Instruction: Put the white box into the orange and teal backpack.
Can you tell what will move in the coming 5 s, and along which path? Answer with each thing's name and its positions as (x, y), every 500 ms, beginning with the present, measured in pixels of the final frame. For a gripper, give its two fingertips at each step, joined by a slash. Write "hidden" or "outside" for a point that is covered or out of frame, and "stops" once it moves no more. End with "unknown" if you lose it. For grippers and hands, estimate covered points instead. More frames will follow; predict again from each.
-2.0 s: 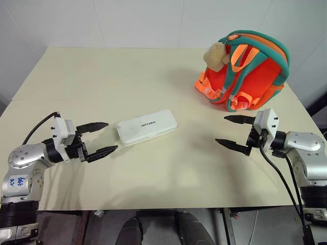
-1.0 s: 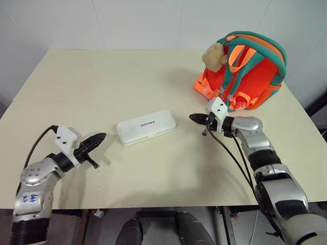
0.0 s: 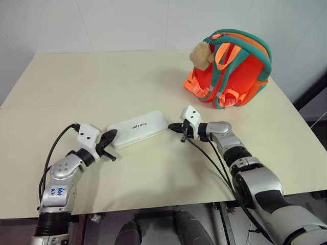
white box: (138, 129) (138, 129) (138, 129) (139, 132) (149, 138) (163, 145) (165, 146) (165, 146) (164, 147) (162, 146) (160, 146)
orange and teal backpack: (230, 69) (230, 69) (231, 69) (233, 69) (239, 71) (246, 72) (244, 71) (242, 70) (242, 68) (237, 65) (235, 65)
beige plush keychain: (202, 56) (202, 56) (203, 56) (205, 56) (211, 57) (217, 58) (215, 57) (213, 56) (212, 54) (209, 51) (206, 52)
left gripper: (117, 130)/(118, 131) (106, 129)/(107, 131) (106, 131)/(108, 132) (108, 134)/(110, 136) (118, 140)/(118, 142) (130, 148)/(131, 150) (124, 150)/(127, 154) (113, 150)/(120, 156) (115, 135)/(122, 153) (120, 136)/(126, 157) (119, 138)/(125, 157)
right gripper: (169, 126)/(168, 127) (170, 132)/(169, 133) (173, 117)/(173, 118) (171, 125)/(171, 127) (180, 137)/(180, 138) (195, 149)/(195, 151) (213, 142)/(210, 147) (233, 132)/(227, 142) (243, 89)/(227, 101) (239, 78)/(221, 85) (231, 86)/(216, 95)

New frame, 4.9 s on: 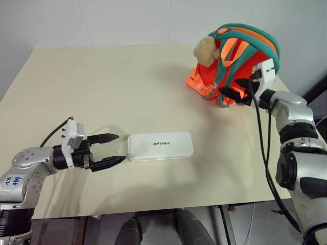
white box: (160, 146) (161, 145) (161, 144) (163, 144) (164, 144) (164, 144) (165, 142) (166, 147) (167, 148) (146, 139) (140, 139)
orange and teal backpack: (235, 65) (235, 66) (235, 66) (240, 68) (243, 68) (243, 68) (243, 68) stops
beige plush keychain: (206, 52) (206, 52) (206, 52) (212, 53) (215, 53) (214, 53) (215, 53) (215, 53) (216, 54) (215, 53) (217, 51)
left gripper: (120, 136)/(126, 157) (118, 144)/(125, 157) (116, 152)/(124, 157) (128, 150)/(135, 154) (136, 151)/(144, 153) (141, 150)/(150, 149) (144, 147)/(153, 141) (145, 151)/(153, 146) (143, 155)/(151, 153) (125, 149)/(130, 148) (121, 150)/(125, 150)
right gripper: (234, 80)/(218, 89) (219, 108)/(208, 116) (205, 136)/(198, 142) (198, 138)/(191, 145) (194, 140)/(188, 147) (195, 143)/(189, 151) (196, 146)/(191, 155) (197, 146)/(192, 157) (200, 145)/(193, 156) (225, 104)/(214, 115) (228, 80)/(212, 88)

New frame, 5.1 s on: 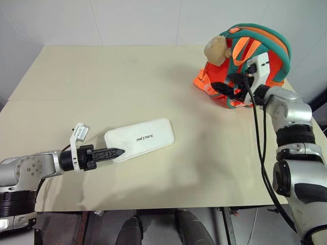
white box: (140, 140) (135, 141) (138, 137) (138, 137) (137, 135) (129, 129) (116, 120) (122, 104) (129, 88) (131, 88) (133, 109)
orange and teal backpack: (245, 66) (247, 67) (241, 67) (238, 66) (233, 66) (224, 77) (206, 106) (206, 108) (206, 110) (207, 111) (208, 113)
beige plush keychain: (217, 51) (220, 52) (213, 52) (209, 52) (203, 53) (189, 68) (178, 105) (178, 107) (178, 110) (179, 110) (179, 113)
left gripper: (121, 151)/(125, 151) (118, 153)/(121, 153) (120, 150)/(124, 150) (120, 150)/(124, 150) (119, 148)/(123, 148) (113, 142)/(116, 141) (101, 134)/(104, 134) (103, 123)/(108, 125) (106, 112)/(112, 116) (110, 110)/(117, 116) (111, 121)/(115, 132)
right gripper: (227, 76)/(211, 84) (240, 81)/(224, 89) (247, 81)/(230, 88) (231, 76)/(214, 81) (221, 76)/(214, 77) (205, 89)/(198, 88) (216, 125)/(211, 127) (213, 129)/(208, 131) (211, 134)/(206, 136) stops

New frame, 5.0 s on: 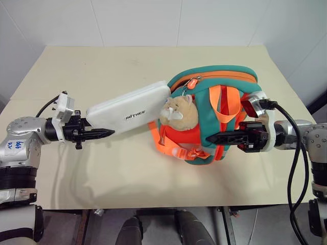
white box: (133, 109) (148, 102) (163, 102) (178, 102) (190, 102) (189, 102) (194, 102) hidden hidden hidden hidden
beige plush keychain: (179, 113) (179, 113) (177, 114) (175, 114) (174, 115) (172, 113) stops
left gripper: (111, 121)/(115, 132) (123, 106)/(126, 119) (133, 101)/(135, 117) (144, 96)/(144, 115) (147, 86)/(147, 108) (146, 96)/(146, 101) (157, 100)/(157, 103) (170, 104)/(170, 106) (157, 104)/(157, 110) (150, 102)/(152, 118) (161, 101)/(166, 127)
right gripper: (211, 137)/(206, 139) (209, 137)/(205, 139) (207, 138)/(203, 140) (205, 139)/(201, 141) (204, 139)/(199, 141) (202, 138)/(198, 140) (201, 137)/(197, 139) stops

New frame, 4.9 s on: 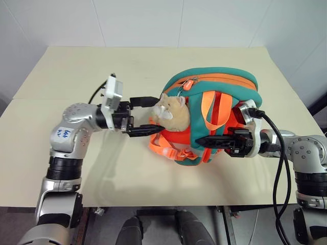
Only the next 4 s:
orange and teal backpack: (206, 114) (206, 114) (197, 113) (194, 113) (197, 114) (198, 114) (198, 115) (199, 116) (200, 117)
beige plush keychain: (171, 112) (172, 111) (156, 106) (151, 103) (152, 104) (151, 102) (144, 102) (141, 115) (139, 128)
left gripper: (160, 100)/(166, 128) (165, 106)/(167, 125) (150, 101)/(152, 110) (143, 96)/(145, 106) (139, 92)/(142, 105) (138, 95)/(139, 103) (130, 98)/(131, 102) (131, 114)/(132, 118) (131, 130)/(132, 133)

